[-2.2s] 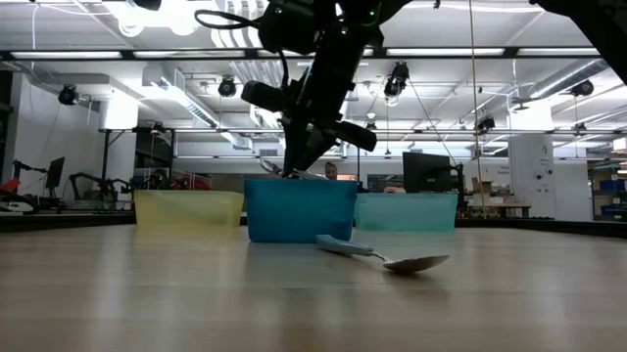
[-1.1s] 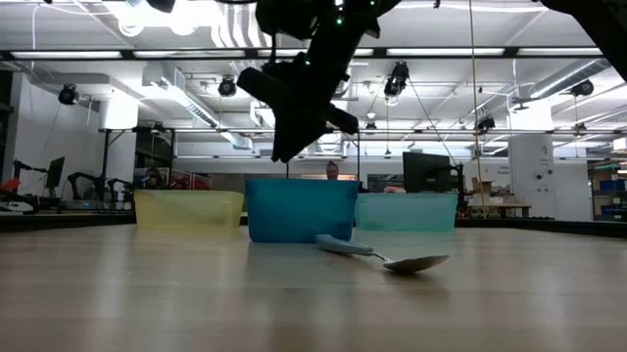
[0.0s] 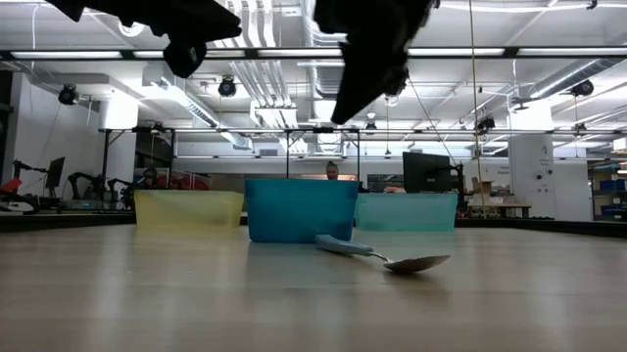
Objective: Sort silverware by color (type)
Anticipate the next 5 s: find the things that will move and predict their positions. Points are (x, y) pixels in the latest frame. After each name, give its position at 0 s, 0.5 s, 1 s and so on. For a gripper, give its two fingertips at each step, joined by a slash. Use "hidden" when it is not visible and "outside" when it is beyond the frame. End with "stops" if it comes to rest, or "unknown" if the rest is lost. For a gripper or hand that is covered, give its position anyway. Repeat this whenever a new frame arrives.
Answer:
spoon with grey handle: (381, 255) (381, 255) (381, 255) (381, 255) (381, 255) (382, 255) (381, 255) (373, 204) (362, 119) (351, 34) (292, 13)
robot's left gripper: (237, 33)/(236, 28) outside outside (336, 57)/(333, 51) (365, 164)/(361, 164) (363, 239)/(356, 250) (363, 270)/(356, 283) (370, 272)/(370, 273) (386, 187)/(386, 187) (367, 35)/(367, 35) outside
robot's right gripper: (333, 122)/(335, 123) (369, 101)/(369, 104) (441, 48)/(435, 54) (502, 57)/(490, 62) (529, 44)/(515, 50) (531, 72)/(517, 76) (533, 113)/(518, 115) (534, 109)/(518, 113) (514, 1)/(500, 10) outside outside

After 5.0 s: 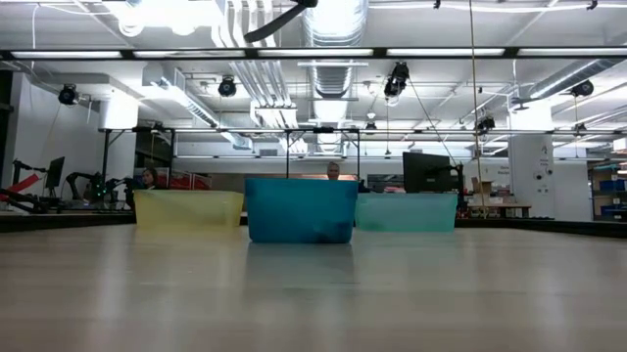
spoon with grey handle: (292, 13) (292, 15) (294, 23) (297, 24) (308, 30) (360, 47) (384, 52) (375, 44) (364, 39) (344, 39) (340, 38)
robot's left gripper: outside (305, 4)/(305, 4) (307, 13)/(307, 13) (312, 12)/(312, 12) (314, 10)/(318, 11) outside (361, 44)/(369, 32) (385, 44)/(390, 36) (373, 37)/(375, 36) (344, 40)/(346, 39) (342, 39)/(343, 38)
robot's right gripper: outside outside outside/(345, 4) outside outside (359, 5)/(359, 5) outside outside outside outside outside

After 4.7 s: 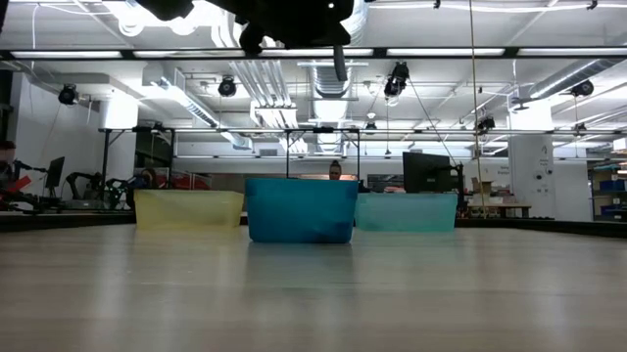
spoon with grey handle: (338, 38) (341, 37) (344, 35) (348, 31) (352, 31) (360, 58) (371, 103) (382, 148) (394, 176) (404, 201) (404, 209)
robot's left gripper: (342, 39)/(343, 38) (345, 36)/(347, 35) (348, 31)/(350, 31) (344, 33)/(355, 28) (305, 28)/(319, 25) (248, 15)/(258, 10) (231, 26)/(240, 25) (224, 31)/(233, 32) (222, 33)/(231, 35) stops
robot's right gripper: outside outside/(342, 1) (331, 11)/(334, 13) (334, 10)/(335, 10) (337, 4)/(337, 4) (343, 47)/(344, 47) (346, 110)/(346, 110) (374, 150)/(373, 150) (392, 185)/(391, 185) (396, 204)/(395, 204) (397, 214)/(397, 214)

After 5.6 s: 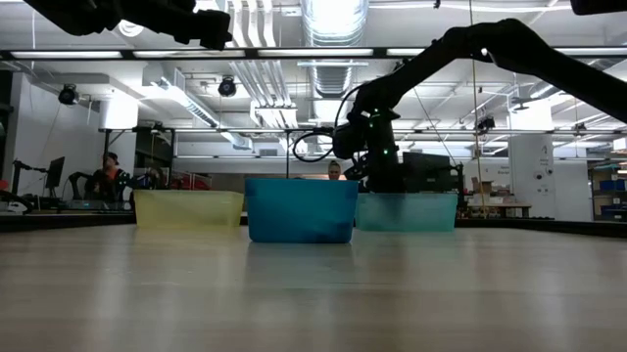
robot's left gripper: (221, 35)/(230, 38) (223, 43)/(232, 45) (227, 78)/(225, 74) (186, 50)/(181, 46) (153, 31)/(151, 29) (147, 43)/(147, 43) (150, 54)/(150, 54) (158, 74)/(158, 74) (167, 100)/(167, 100) (169, 108)/(169, 108) (169, 110)/(169, 110)
robot's right gripper: (397, 221)/(395, 221) (387, 201)/(387, 202) (359, 151)/(358, 151) (392, 112)/(392, 112) (421, 106)/(421, 106) (439, 110)/(439, 110) (463, 123)/(462, 123) (476, 128)/(476, 128) (479, 122)/(478, 122) (476, 130)/(476, 130) (496, 95)/(495, 95)

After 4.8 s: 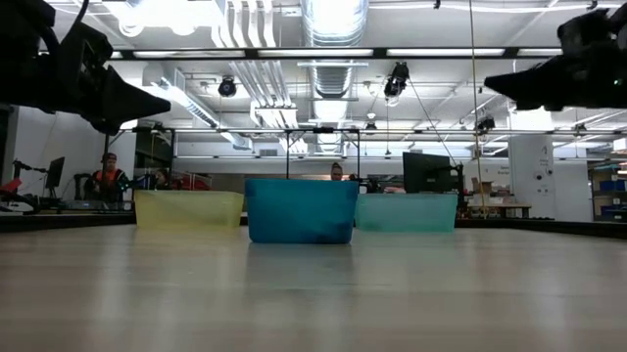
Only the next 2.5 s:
robot's right gripper: (482, 100)/(482, 100) (504, 97)/(503, 97) stops

